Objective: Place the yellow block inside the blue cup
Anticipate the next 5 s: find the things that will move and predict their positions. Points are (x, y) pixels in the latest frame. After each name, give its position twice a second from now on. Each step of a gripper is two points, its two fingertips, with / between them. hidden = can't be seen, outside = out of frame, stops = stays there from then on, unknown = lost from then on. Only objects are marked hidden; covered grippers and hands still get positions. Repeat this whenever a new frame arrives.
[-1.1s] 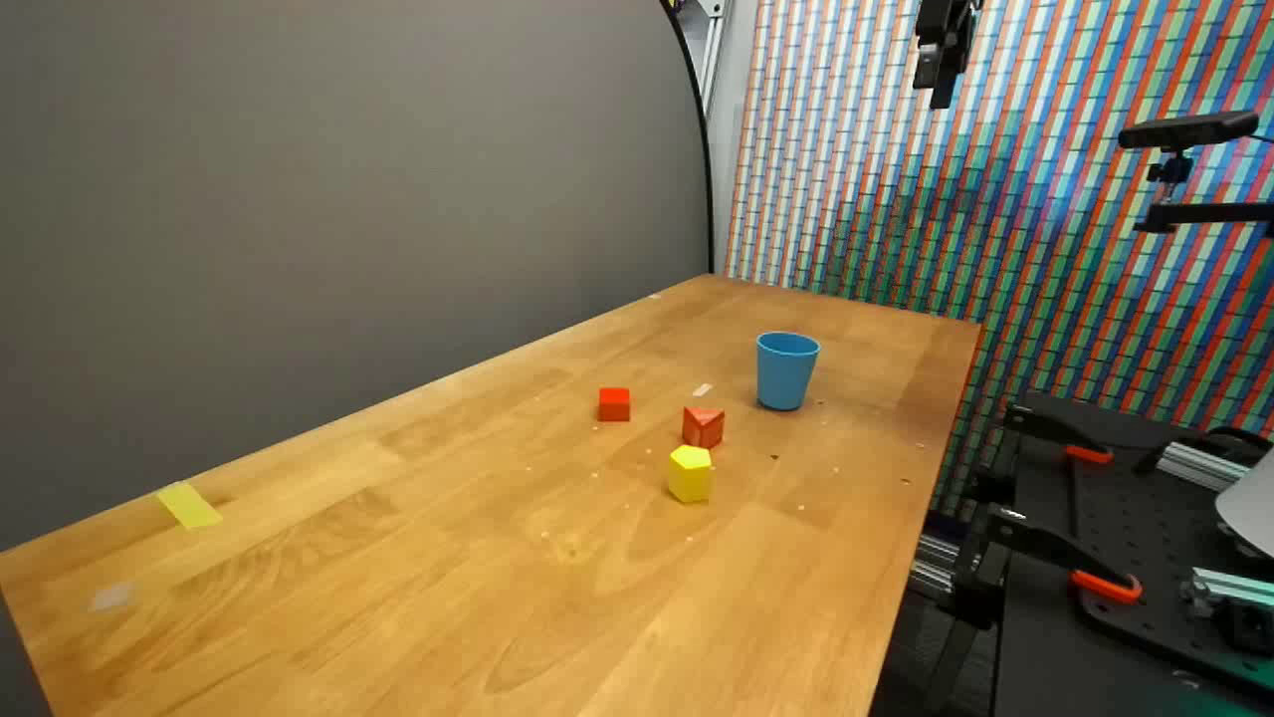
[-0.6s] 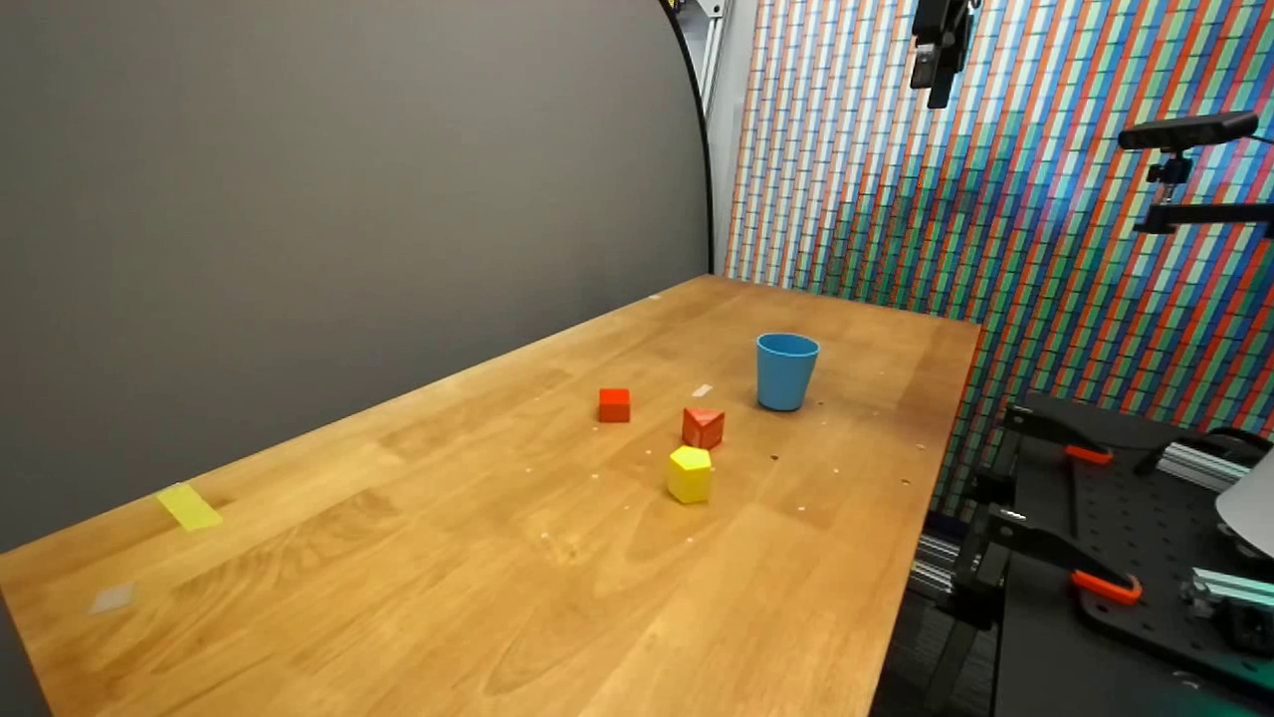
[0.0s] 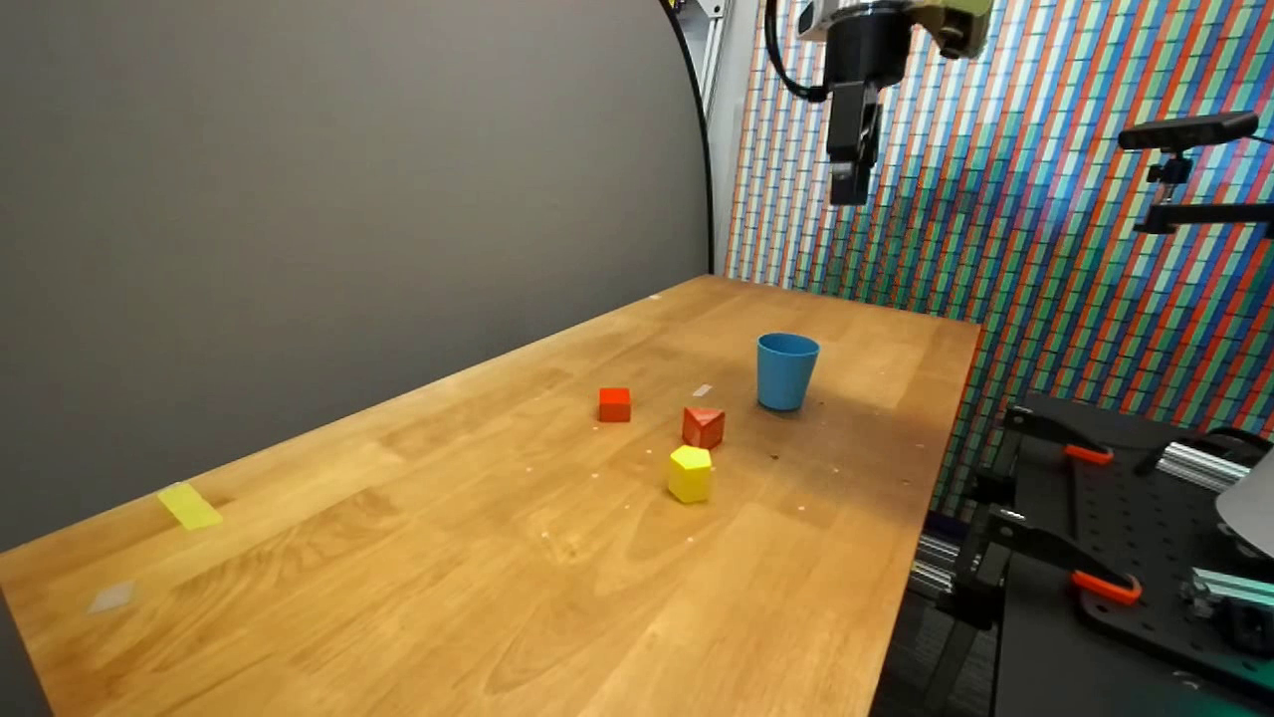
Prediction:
yellow block: (689, 474) (689, 474) (689, 474) (689, 474) (689, 474) (689, 474) (690, 446) (701, 369) (727, 281) (768, 262) (792, 283)
gripper: (855, 206)/(843, 208) (816, 330)/(815, 357) (769, 411)/(773, 454) (728, 432)/(732, 480) (707, 452)/(717, 506) (686, 465)/(696, 521) (673, 458)/(677, 487) (681, 359)/(677, 383) (721, 281)/(708, 300) (770, 266)/(749, 276) (793, 290)/(770, 295)

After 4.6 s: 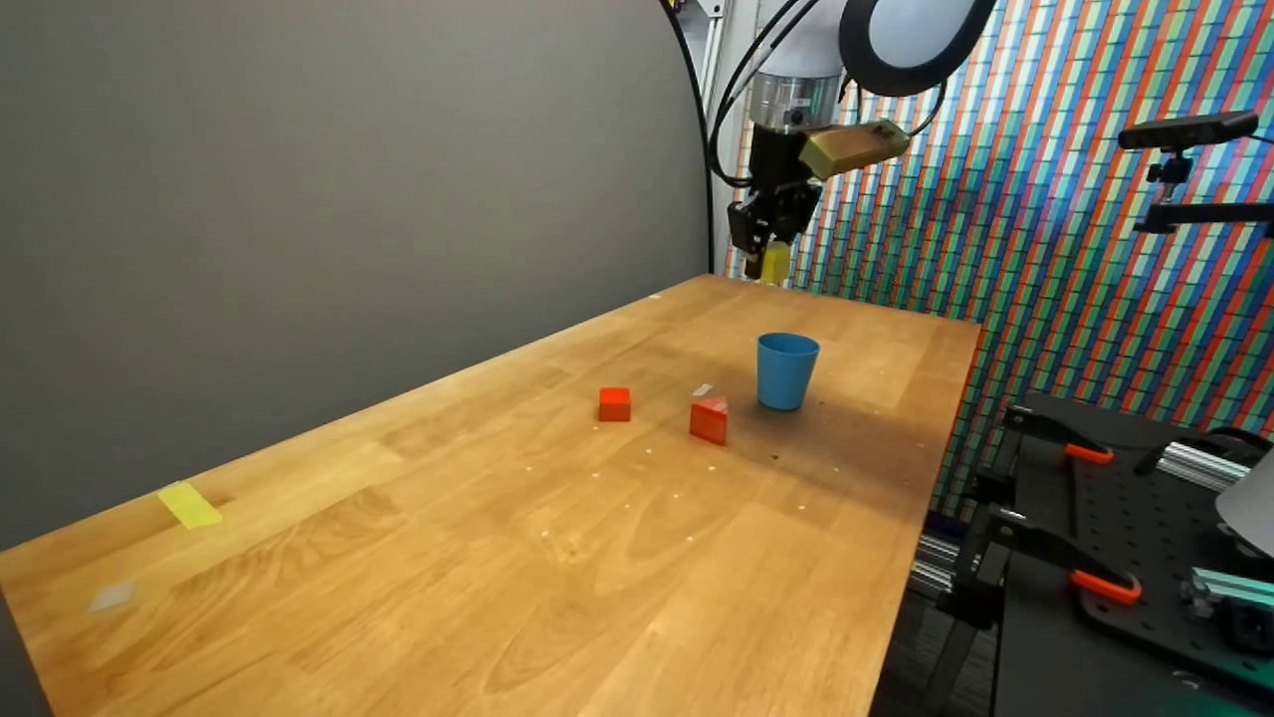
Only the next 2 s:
yellow block: (772, 261) (797, 289) (816, 315) (802, 327) hidden
gripper: (774, 268)/(753, 277) (800, 297)/(777, 302) (819, 328)/(796, 334) (802, 333)/(776, 343) (807, 312)/(764, 328)

